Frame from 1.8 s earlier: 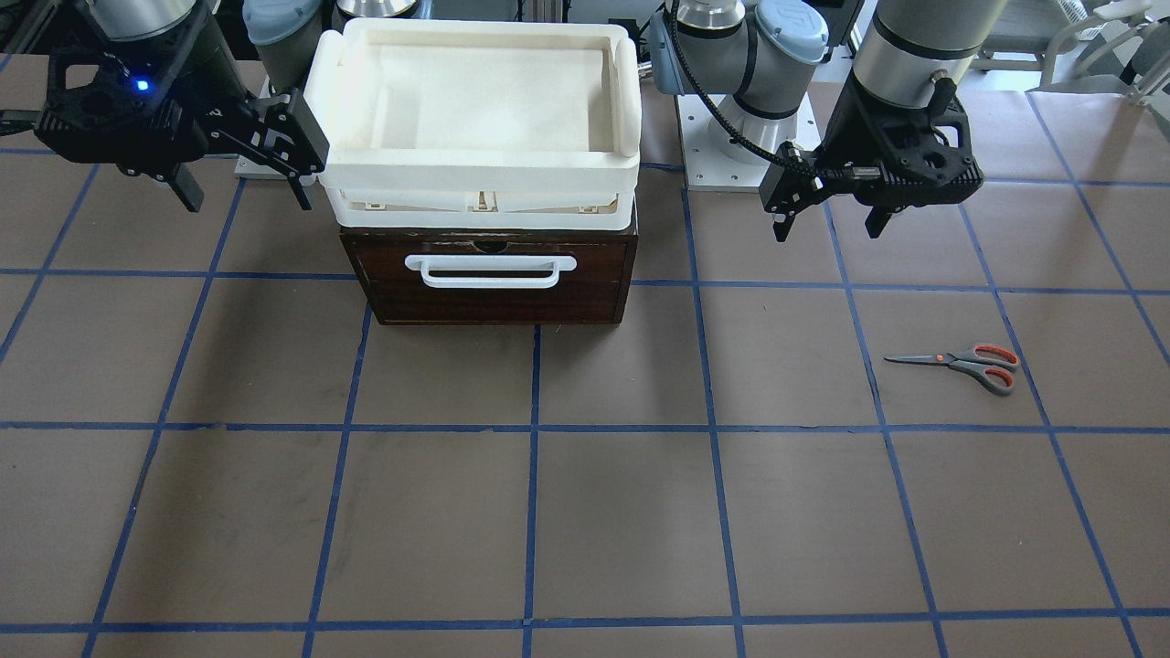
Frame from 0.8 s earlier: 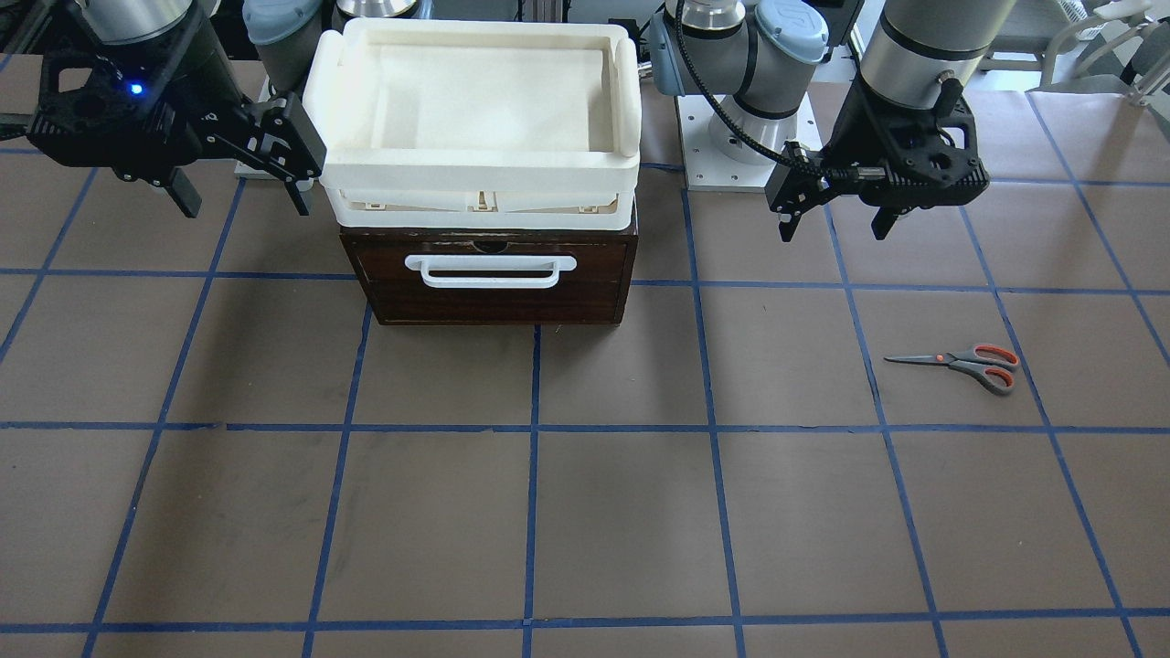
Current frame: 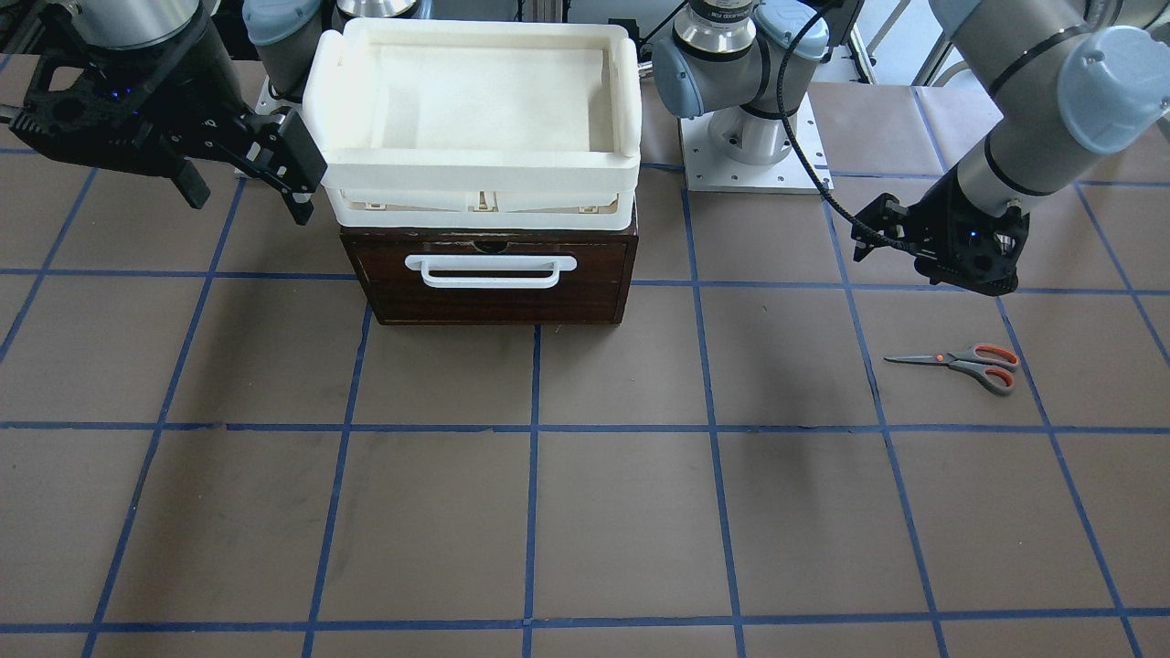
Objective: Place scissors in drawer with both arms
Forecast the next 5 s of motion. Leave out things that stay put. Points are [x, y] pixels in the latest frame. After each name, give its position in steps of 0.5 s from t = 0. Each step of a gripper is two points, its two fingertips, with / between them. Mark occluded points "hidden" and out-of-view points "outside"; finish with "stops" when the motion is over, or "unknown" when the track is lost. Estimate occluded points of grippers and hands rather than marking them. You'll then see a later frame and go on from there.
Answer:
robot's left gripper: [926, 277]/[857, 256] [968, 307]/[912, 268] [989, 330]/[948, 278] [995, 353]/[962, 298] [1028, 342]/[983, 294] [992, 338]/[956, 288] [966, 350]/[943, 296] [975, 374]/[956, 320] [970, 384]/[954, 331] [963, 380]/[952, 338] [959, 380]/[951, 341]
robot's right gripper: [308, 218]/[213, 203] [345, 239]/[270, 200] [430, 273]/[371, 220] [468, 304]/[422, 243] [482, 326]/[441, 263] [494, 339]/[456, 275] [501, 333]/[465, 271] stops

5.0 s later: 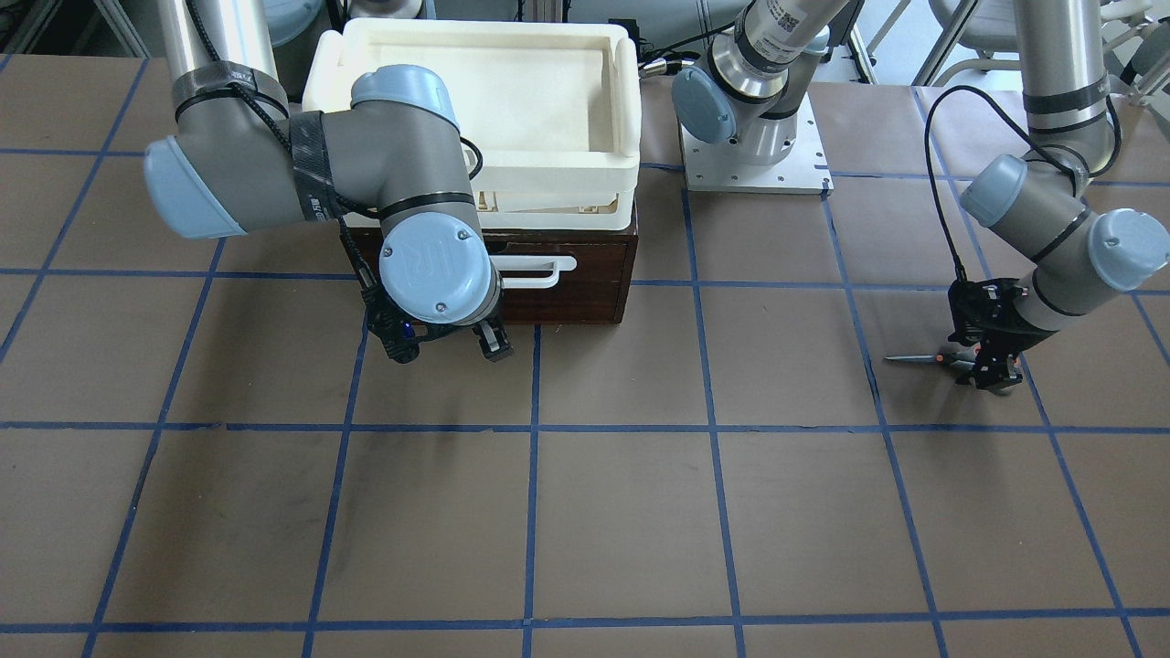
orange-handled scissors: [962, 366] [962, 366] [962, 366] [971, 368] [992, 372] [1012, 376] [1004, 375] [957, 365] [922, 326] [883, 298] [846, 292]
wooden drawer with white handle: [490, 227] [490, 227] [490, 227] [490, 227] [490, 227] [490, 227] [490, 228] [490, 232] [489, 242] [488, 252] [488, 261]
robot's left gripper: [959, 380]/[950, 341] [954, 385]/[947, 347] [956, 383]/[948, 347] [957, 376]/[951, 349] [967, 374]/[962, 355] [1003, 379]/[997, 360] [1014, 389]/[1004, 367] [950, 374]/[936, 350] [920, 323]/[906, 298] [874, 310]/[861, 284] [840, 302]/[829, 277]
robot's right gripper: [496, 330]/[469, 267] [493, 327]/[468, 263] [492, 327]/[468, 263] [492, 329]/[467, 265] [491, 331]/[466, 267] [491, 332]/[466, 269] [492, 339]/[467, 276] [494, 351]/[467, 289] [488, 364]/[458, 301] [486, 382]/[455, 320] [483, 395]/[452, 333]

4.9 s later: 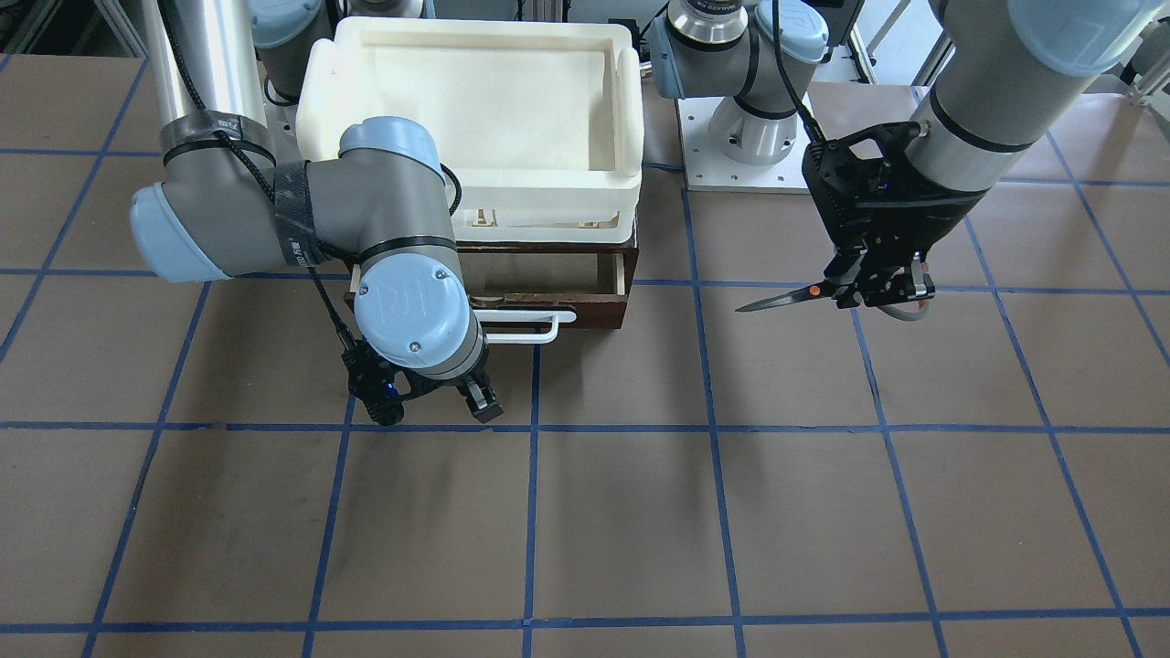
wooden drawer with white handle: [488, 260] [488, 265] [487, 270] [486, 276] [486, 281] [485, 287] [484, 293] [484, 299] [483, 305] [483, 310] [483, 314]
robot's right gripper: [484, 393]/[452, 332] [479, 400]/[447, 337] [473, 407]/[439, 345] [471, 412]/[436, 350] [470, 420]/[434, 358] [466, 428]/[429, 365] [465, 434]/[427, 372] [463, 439]/[423, 378] [463, 451]/[423, 389] [464, 457]/[424, 395] [463, 462]/[422, 400]

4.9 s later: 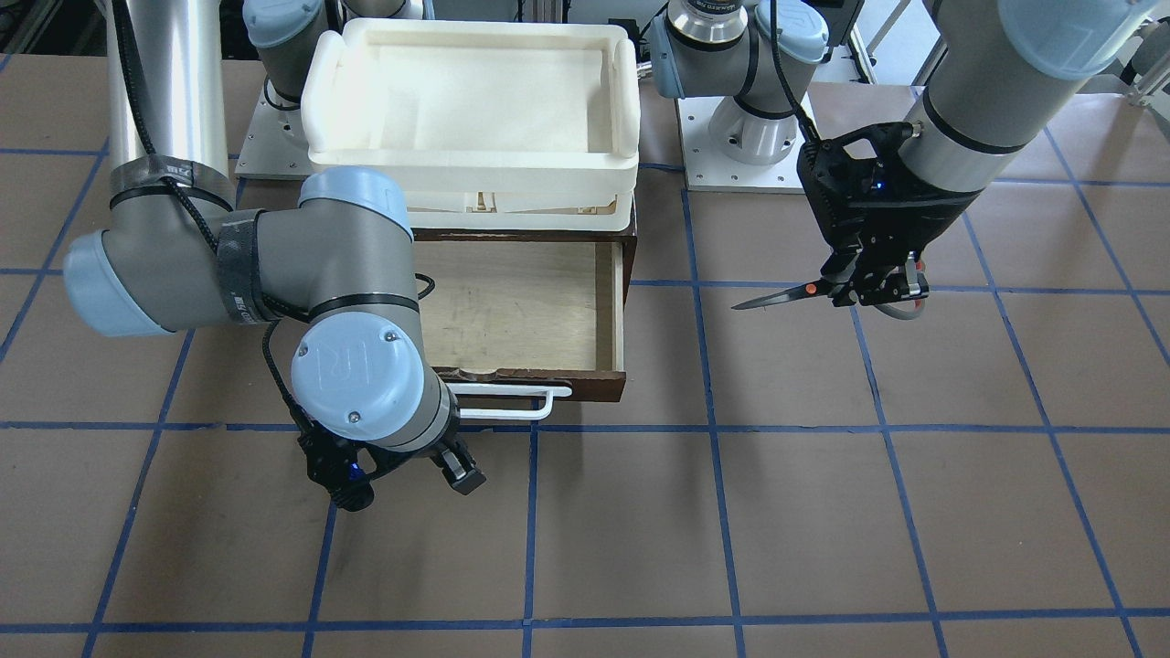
orange-handled scissors: [841, 289] [840, 290] [809, 291] [714, 292] [619, 288] [542, 280] [523, 289] [511, 293] [504, 293] [497, 294] [496, 300]
robot's left gripper: [838, 302]/[827, 276] [837, 302]/[827, 276] [830, 305]/[820, 279] [741, 307]/[734, 281] [604, 300]/[602, 273] [533, 285]/[535, 260] [515, 293]/[517, 268] [499, 305]/[500, 280] [493, 303]/[495, 278] [492, 303]/[493, 278] [489, 314]/[492, 257]
robot's right gripper: [464, 462]/[423, 400] [460, 449]/[417, 386] [436, 383]/[364, 340] [379, 304]/[279, 294] [349, 259]/[240, 260] [353, 233]/[247, 233] [340, 235]/[237, 234] [335, 227]/[234, 222] [338, 227]/[237, 222] [346, 227]/[247, 224] [348, 227]/[249, 224]

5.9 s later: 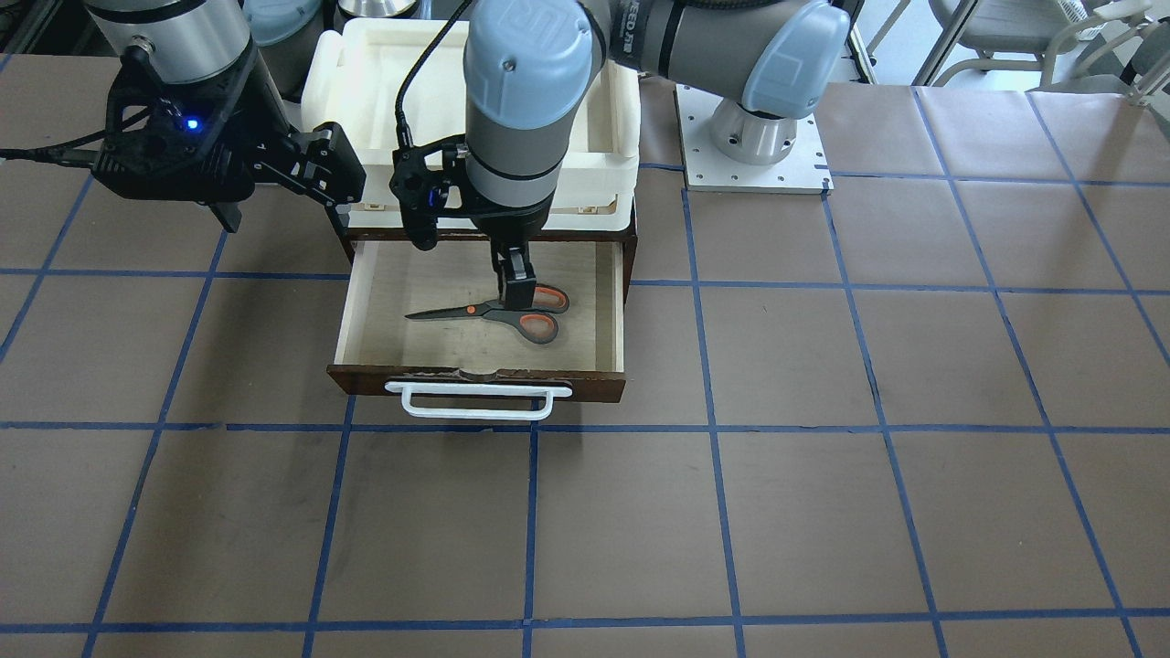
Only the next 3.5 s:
robot's left gripper: [509, 298]/[494, 227] [603, 295]/[552, 231] [733, 299]/[648, 261] [820, 255]/[724, 242] [831, 217]/[735, 213] [837, 225]/[739, 221] stops

